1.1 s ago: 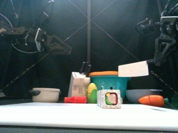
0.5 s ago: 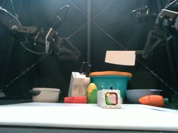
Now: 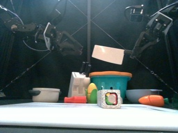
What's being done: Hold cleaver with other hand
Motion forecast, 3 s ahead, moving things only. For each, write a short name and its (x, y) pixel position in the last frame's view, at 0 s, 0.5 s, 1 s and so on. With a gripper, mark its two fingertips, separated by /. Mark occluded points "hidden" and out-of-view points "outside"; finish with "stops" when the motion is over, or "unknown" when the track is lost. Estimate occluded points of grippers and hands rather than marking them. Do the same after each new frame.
toy cleaver with black handle: (110, 54) (102, 55) (101, 57) (101, 58) (101, 59) (102, 62) (102, 65)
left gripper: (83, 48)/(81, 53) (85, 49)/(84, 54) (87, 51)/(86, 56) (89, 53)/(87, 57) (89, 56)/(87, 58) (89, 60)/(88, 61) (90, 63)/(88, 65)
right gripper: (132, 57)/(131, 55) (125, 58)/(124, 56) (125, 60)/(124, 57) (125, 60)/(124, 58) (125, 60)/(124, 57) (126, 61)/(125, 58) (127, 64)/(126, 61)

